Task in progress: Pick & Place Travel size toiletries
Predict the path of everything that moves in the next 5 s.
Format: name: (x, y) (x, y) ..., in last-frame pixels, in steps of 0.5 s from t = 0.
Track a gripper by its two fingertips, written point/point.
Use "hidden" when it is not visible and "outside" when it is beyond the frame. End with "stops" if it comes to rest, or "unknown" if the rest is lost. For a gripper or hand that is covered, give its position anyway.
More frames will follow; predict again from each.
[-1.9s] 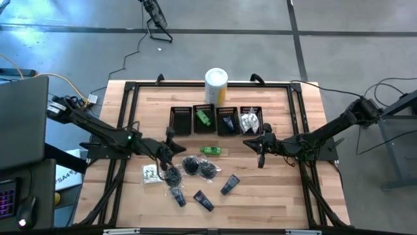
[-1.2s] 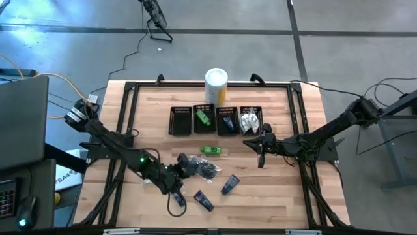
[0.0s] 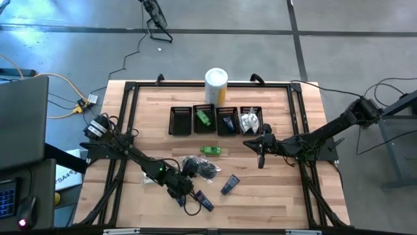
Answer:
clear bag of black hair ties: (190, 165) (190, 165) (191, 165) (192, 164) (193, 164) (194, 163) (192, 157) (191, 150) (190, 134) (188, 129) (185, 128)
robot's left gripper: (196, 176)/(192, 182) (196, 173)/(192, 179) (192, 168)/(189, 175) (190, 171)/(190, 171) (191, 172)/(191, 172) (192, 170)/(192, 170) (191, 165)/(191, 165) (191, 156)/(191, 156) (192, 139)/(192, 139) (185, 123)/(185, 123) (178, 120)/(178, 120)

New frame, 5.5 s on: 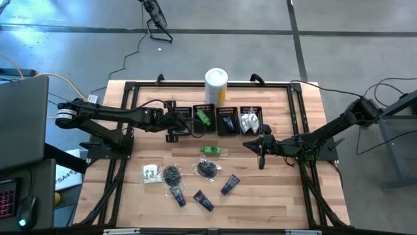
robot's left gripper: (181, 118)/(181, 120) (193, 126)/(193, 129) (198, 137)/(197, 139) (202, 146)/(201, 149) (202, 152)/(202, 155) (200, 155)/(199, 157) (197, 156)/(196, 158) (191, 153)/(191, 156) (184, 145)/(184, 146) (181, 139)/(181, 139) (178, 137)/(178, 138)
robot's right gripper: (243, 144)/(243, 144) (243, 144)/(243, 144) (243, 144)/(243, 144) (243, 144)/(243, 144) (243, 144)/(243, 144) (243, 143)/(243, 143) (243, 142)/(243, 142) (239, 142)/(239, 142) (228, 141)/(228, 141) (216, 144)/(216, 144) (212, 143)/(212, 143)

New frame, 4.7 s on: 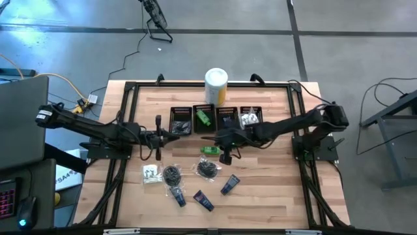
robot's right gripper: (215, 145)/(215, 145) (212, 145)/(212, 142) (210, 150)/(211, 137) (211, 152)/(212, 139) (210, 158)/(211, 146) (210, 156)/(211, 144) (216, 162)/(216, 150) (214, 161)/(215, 150) (214, 160)/(215, 151) stops

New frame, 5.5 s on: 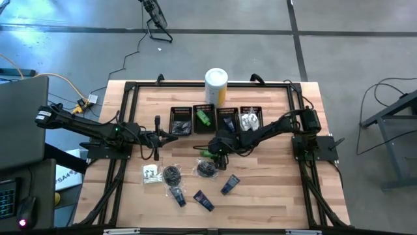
small green bottle: (210, 154) (210, 153) (209, 152) (208, 147) (204, 128) (204, 122) (204, 120) (204, 122) stops
robot's right gripper: (211, 158)/(212, 149) (210, 158)/(211, 149) (211, 157)/(211, 150) (209, 150)/(210, 143) (203, 130)/(206, 124) (203, 127)/(206, 121) (203, 124)/(206, 118) (203, 125)/(205, 119) (203, 125)/(206, 119) (202, 124)/(205, 116) (200, 128)/(202, 123)

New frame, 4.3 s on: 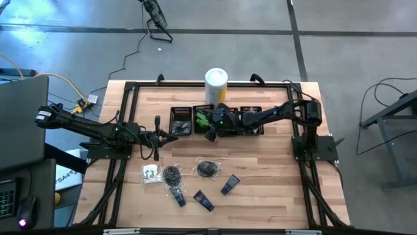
robot's right gripper: (202, 126)/(206, 118) (200, 126)/(203, 119) (201, 128)/(202, 124) (202, 131)/(202, 128) (204, 139)/(204, 138) (217, 156)/(217, 156) (232, 167)/(233, 167) (238, 173)/(238, 173) (236, 158)/(236, 158) (223, 161)/(223, 160) (217, 166)/(217, 166)

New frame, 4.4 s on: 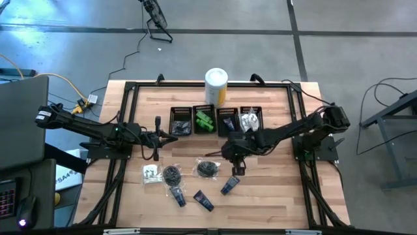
robot's right gripper: (226, 159)/(226, 159) (218, 166)/(218, 166) (216, 165)/(216, 165) (220, 178)/(220, 178) (219, 177)/(219, 177) (219, 178)/(217, 172) (213, 174)/(211, 167) (212, 173)/(210, 166) (222, 177)/(218, 168) (232, 183)/(227, 170) (230, 191)/(225, 179)

